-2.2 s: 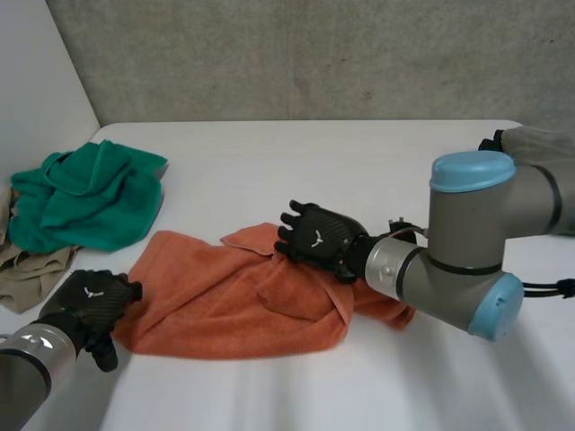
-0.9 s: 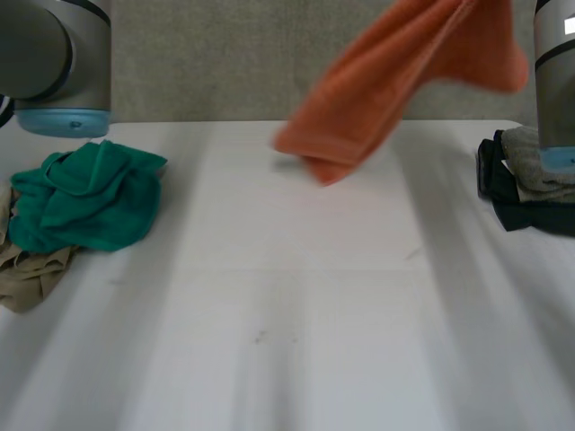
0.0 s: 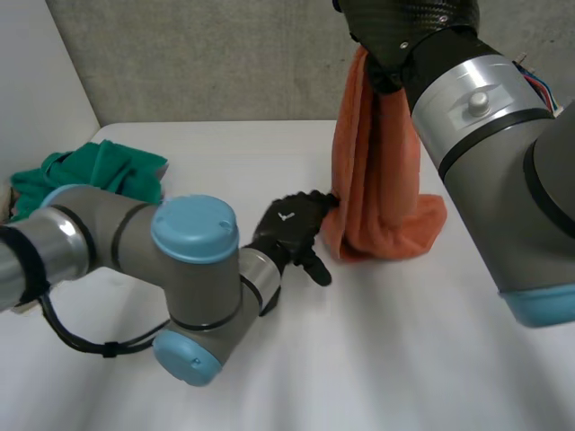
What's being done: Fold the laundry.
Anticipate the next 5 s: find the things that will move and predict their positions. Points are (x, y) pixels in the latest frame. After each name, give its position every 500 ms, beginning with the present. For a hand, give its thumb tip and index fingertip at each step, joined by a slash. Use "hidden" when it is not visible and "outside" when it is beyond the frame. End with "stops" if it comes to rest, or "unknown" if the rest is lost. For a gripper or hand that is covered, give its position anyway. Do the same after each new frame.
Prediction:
orange towel: (382, 171) (385, 162) (398, 148) (372, 105) (347, 62) (332, 137) (323, 220) (323, 219) (323, 217) (323, 214) (307, 195)
left robot hand: (325, 280)/(336, 201) (339, 272)/(341, 203) (356, 253)/(359, 229) outside outside outside (176, 263)/(190, 216) (161, 284)/(176, 244) (170, 263)/(181, 241) (162, 248)/(172, 226) (119, 179)/(128, 156)
right robot hand: (376, 79)/(362, 49) (371, 85)/(358, 47) (392, 40)/(382, 9) (447, 24)/(441, 5) (503, 7)/(500, 1) (475, 141)/(464, 122) (437, 279)/(417, 245) (439, 284)/(420, 240) (457, 274)/(437, 221) (470, 257)/(448, 226) (514, 197)/(495, 175)

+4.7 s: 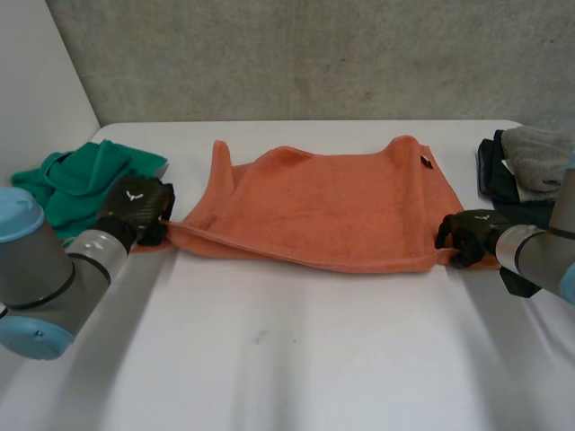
orange towel: (323, 212) (293, 195) (265, 217) (256, 226) (252, 224) (264, 232) (318, 235) (315, 139) (320, 137) (327, 181) (335, 225)
left robot hand: (158, 238)/(167, 217) (105, 156)/(114, 133) (110, 155)/(118, 134) (118, 161)/(126, 142) (118, 164)/(125, 146) (110, 190)/(119, 171) (115, 218)/(129, 197) (140, 150)/(150, 127) (158, 138)/(169, 107) (171, 151)/(186, 111) (185, 165)/(204, 115)
right robot hand: (456, 261)/(439, 244) (515, 195)/(495, 165) (441, 276)/(421, 227) (412, 299)/(395, 255) (415, 255)/(400, 227) (472, 202)/(454, 177) (544, 178)/(526, 153) (514, 137)/(504, 114) (505, 130)/(495, 104) (504, 140)/(492, 107) (503, 150)/(489, 111)

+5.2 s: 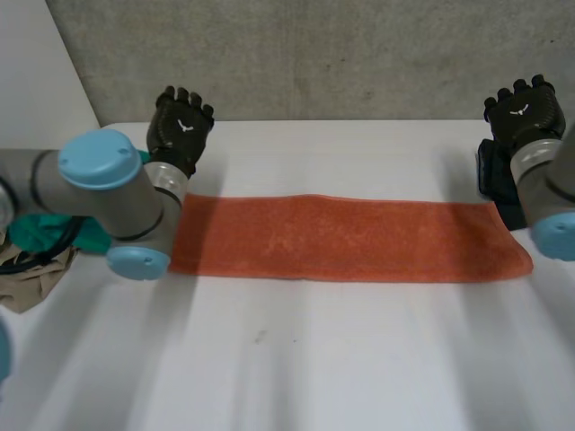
orange towel: (337, 239) (338, 239) (343, 241) (344, 248) (323, 244) (323, 244) (320, 244) (312, 246) (301, 250) (339, 264) (318, 268)
left robot hand: (190, 169)/(209, 117) (191, 216)/(210, 137) (185, 217)/(203, 136) (159, 202)/(172, 114) (208, 216)/(227, 139) (289, 226)/(316, 173) (290, 221)/(311, 186) (262, 220)/(280, 190) (219, 259)/(241, 219) (185, 238)/(214, 168) (216, 196)/(239, 110)
right robot hand: (503, 153)/(488, 112) (520, 286)/(502, 245) (528, 245)/(515, 226) (411, 193)/(384, 161) (328, 268)/(293, 209) (411, 283)/(391, 212) (415, 292)/(396, 216) (408, 278)/(394, 200) (395, 288)/(384, 245) (418, 244)/(398, 211) (341, 261)/(306, 194)

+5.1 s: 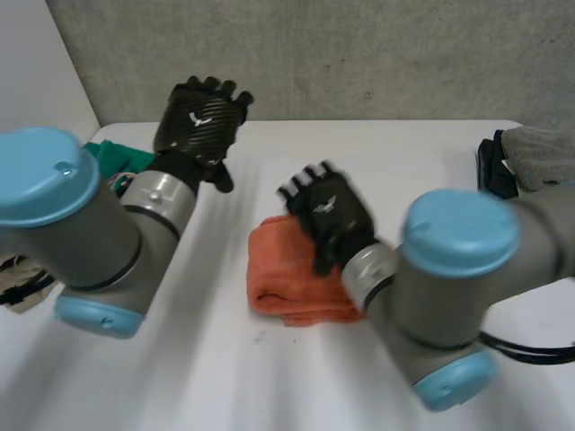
orange towel: (311, 268) (311, 268) (311, 268) (305, 258) (330, 213) (456, 81) (511, 125) (544, 151) stops
green towel: (87, 198) (87, 198) (87, 198) (87, 198) (87, 198) (87, 198) (87, 198) (87, 198) (88, 198) (133, 146) (263, 189)
left robot hand: (226, 187)/(247, 99) (280, 302)/(297, 233) (275, 235)/(307, 155) (302, 237)/(347, 154) (321, 218)/(375, 129) (316, 144)/(365, 37) (336, 168)/(391, 62) (291, 140)/(320, 47) (159, 123)/(152, 69) (130, 131)/(133, 103) (263, 168)/(279, 111)
right robot hand: (321, 268)/(282, 192) (351, 293)/(331, 225) (370, 283)/(342, 208) (346, 284)/(320, 228) (356, 243)/(337, 203) (473, 72)/(472, 40) outside outside outside (431, 255)/(399, 176) (463, 255)/(438, 174)

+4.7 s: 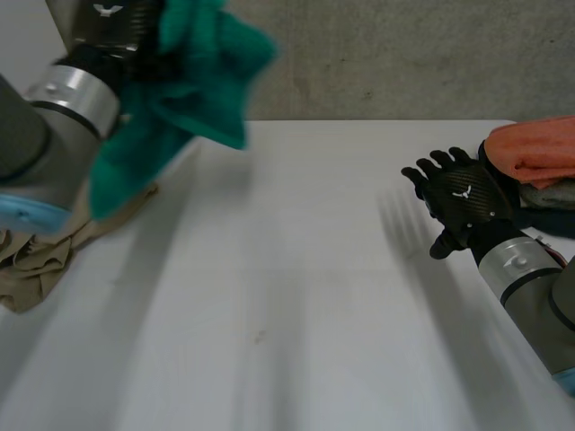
green towel: (175, 94) (322, 252) (322, 252) (323, 251) (323, 212) (301, 155) (276, 162) (282, 184) (288, 207) (298, 184) (314, 94)
left robot hand: (171, 67)/(171, 36) (325, 235)/(351, 161) (232, 220)/(261, 159) (267, 238)/(305, 182) (284, 182)/(316, 130) (267, 125)/(280, 84) (246, 174)/(259, 139) (220, 182)/(233, 151) (195, 191)/(207, 163) (173, 159)/(183, 136) (156, 66)/(162, 51)
right robot hand: (437, 252)/(405, 171) (480, 257)/(459, 175) (420, 274)/(399, 197) (393, 237)/(380, 204) (386, 181)/(368, 153) (401, 147)/(386, 116) (395, 170)/(382, 139) (402, 180)/(388, 151) (409, 190)/(394, 163) (413, 196)/(398, 171) outside

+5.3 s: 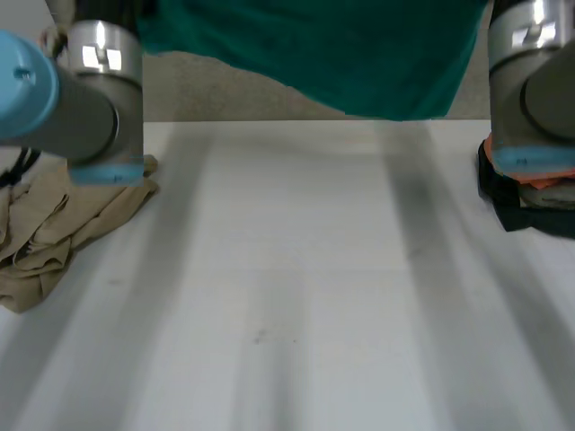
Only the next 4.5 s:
green towel: (323, 40) (292, 223) (289, 224) (289, 224) (293, 219) (293, 218) (289, 215) (301, 162) (307, 97) (310, 58)
left robot hand: (146, 11)/(149, 0) (163, 271)/(178, 238) (161, 259)/(181, 212) (154, 265)/(167, 240) (145, 233)/(158, 206) (139, 240)/(152, 212) (134, 233)/(146, 205) (57, 158)/(63, 130) outside outside
right robot hand: outside (414, 263)/(396, 233) (411, 268)/(392, 233) (414, 271)/(392, 203) (464, 227)/(423, 172) (408, 221)/(374, 186) (404, 215)/(382, 196) (555, 154)/(532, 130) outside outside

